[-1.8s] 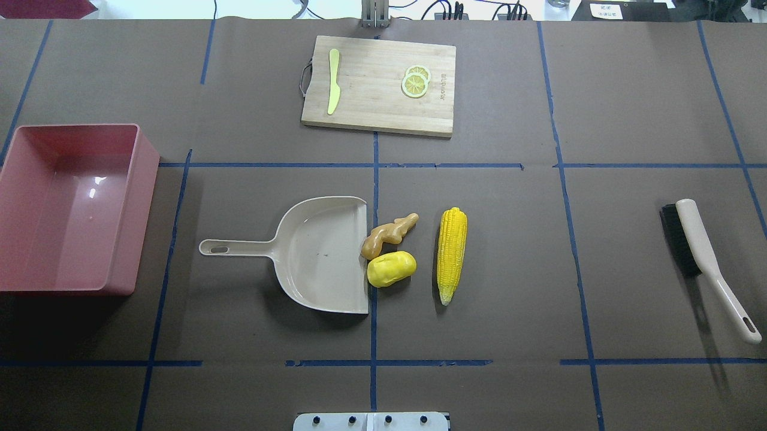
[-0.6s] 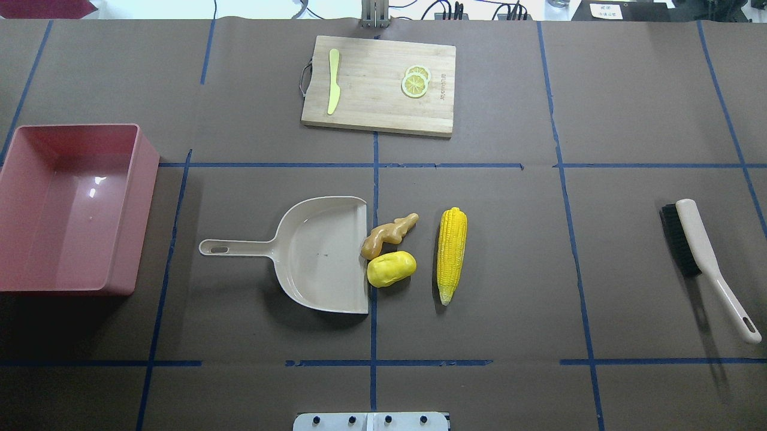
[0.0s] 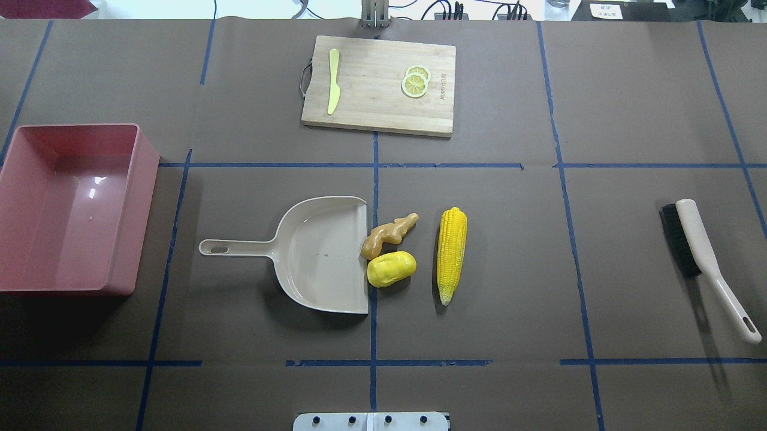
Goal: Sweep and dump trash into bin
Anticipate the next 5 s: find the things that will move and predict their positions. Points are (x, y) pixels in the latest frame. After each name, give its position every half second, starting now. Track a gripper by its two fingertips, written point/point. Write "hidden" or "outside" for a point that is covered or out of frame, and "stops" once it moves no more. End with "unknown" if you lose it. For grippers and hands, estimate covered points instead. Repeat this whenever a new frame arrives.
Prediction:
beige hand brush with black bristles: (702, 260) (702, 260) (702, 260) (702, 260) (702, 260) (701, 259) (698, 257) (681, 250) (631, 239) (598, 232) (574, 235)
robot's left gripper: outside (1, 123)/(33, 147) (102, 124)/(127, 153) (165, 134)/(185, 167) (177, 138)/(196, 172) (187, 142)/(206, 178) (196, 147)/(213, 184) (216, 164)/(223, 206) (239, 208)/(237, 252) (246, 227)/(241, 272) (247, 233)/(242, 276)
robot's right gripper: outside outside (753, 250)/outside (708, 280)/(755, 282) (701, 304)/(748, 303) (701, 311)/(747, 310) (709, 310)/(732, 310) (693, 303)/(706, 301) (644, 291)/(656, 288) (604, 282)/(616, 279) (569, 288)/(580, 286)

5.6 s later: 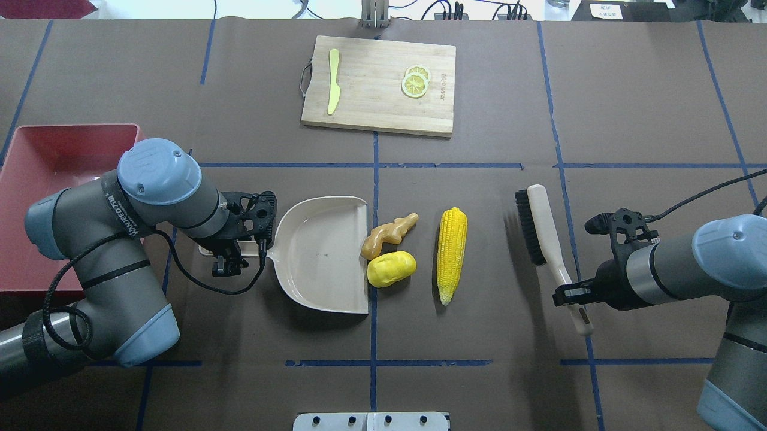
beige dustpan: (307, 254) (307, 243) (307, 242) (308, 241) (317, 237) (332, 236) (347, 236) (350, 238) (354, 240) (356, 238) (337, 207)
beige hand brush with black bristles: (548, 249) (527, 260) (511, 277) (494, 286) (480, 290) (457, 289) (435, 285) (433, 272) (430, 258) (440, 247) (499, 231)
ginger root: (388, 235) (392, 232) (394, 231) (394, 231) (399, 228) (383, 217) (364, 206) (365, 208) (365, 210) (365, 208) (343, 178)
yellow toy potato: (391, 268) (391, 268) (391, 268) (391, 268) (393, 267) (383, 266) (372, 266) (364, 264) (357, 262) (353, 258) (332, 229)
yellow corn cob: (451, 254) (451, 254) (451, 254) (451, 254) (446, 254) (425, 254) (404, 255) (397, 257) (389, 259) (384, 257) (364, 223)
robot's left gripper: (247, 239)/(244, 266) (247, 232)/(245, 248) (246, 232)/(244, 247) (246, 230)/(245, 245) (253, 226)/(252, 242) (269, 225)/(268, 241) (287, 230)/(287, 246) (295, 236)/(295, 251) (297, 238)/(297, 254) (296, 235)/(296, 251) (284, 209)/(285, 225)
robot's right gripper: (555, 300)/(567, 299) (532, 309)/(544, 309) (508, 333)/(521, 333) (493, 338)/(506, 338) (480, 344)/(493, 343) (456, 341)/(469, 341) (429, 340)/(442, 339) (409, 337)/(423, 337) (411, 319)/(425, 320) (431, 304)/(446, 305) (496, 286)/(510, 288)

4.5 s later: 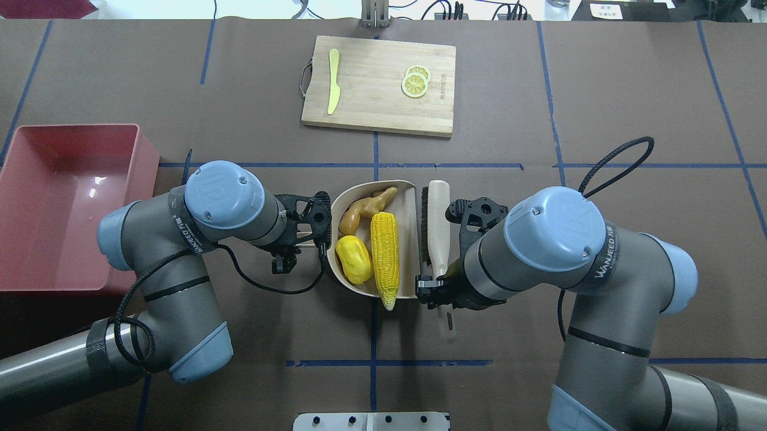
beige dustpan: (356, 239) (342, 210) (269, 165) (166, 140) (50, 149) (0, 156) (0, 156) (0, 156) (0, 159) (159, 147) (279, 227)
beige hand brush with black bristles: (436, 248) (496, 231) (544, 226) (583, 227) (600, 233) (605, 235) (603, 235) stops
ginger root: (366, 210) (348, 181) (275, 136) (174, 111) (54, 116) (16, 135) (45, 163) (75, 191) (84, 199) stops
yellow toy potato: (354, 260) (337, 232) (264, 190) (163, 169) hidden hidden hidden (90, 268) (91, 270) (91, 271) hidden
yellow corn cob: (385, 259) (369, 227) (297, 177) (197, 151) (75, 163) (39, 179) (75, 191) (112, 203) (123, 206) stops
robot's left gripper: (296, 236)/(296, 251) (286, 213)/(287, 228) (221, 169)/(223, 185) (92, 163)/(94, 180) outside outside outside outside outside (81, 135)/(78, 153) (215, 210)/(212, 226)
robot's right gripper: (430, 305)/(444, 306) (490, 286)/(505, 289) (547, 279)/(562, 281) (577, 280)/(592, 281) (601, 288)/(615, 288) (601, 288)/(615, 289) (600, 288)/(614, 289) stops

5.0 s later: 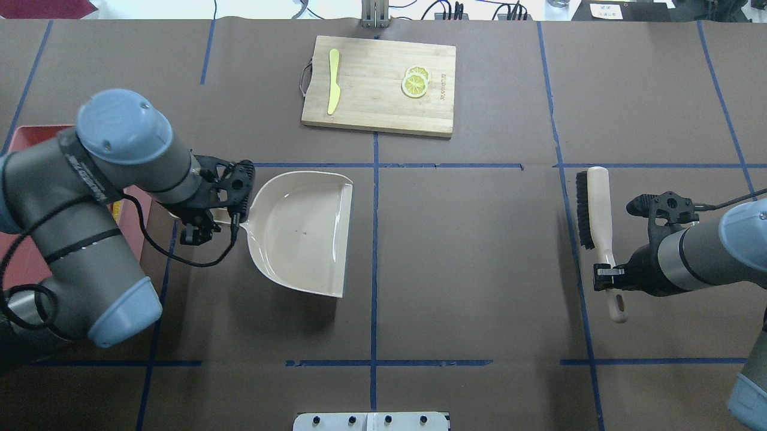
beige dustpan: (285, 231) (298, 243) (306, 248) stops
beige hand brush with black bristles: (598, 233) (611, 236) (624, 242) (644, 252) (669, 262) (677, 263) (684, 264) stops
robot's left gripper: (218, 212)/(214, 229) (238, 233)/(236, 249) (240, 238)/(238, 254) (246, 226)/(244, 244) (234, 169)/(231, 215) (187, 124)/(188, 173) (114, 92)/(115, 142) (27, 70)/(32, 120) outside outside outside
robot's right gripper: (595, 285)/(609, 286) (604, 285)/(618, 286) (622, 293)/(636, 294) (645, 305)/(659, 304) (676, 313)/(690, 313) (693, 315)/(706, 316) (693, 316)/(706, 316) (694, 299)/(727, 302) (747, 260)/outside outside outside

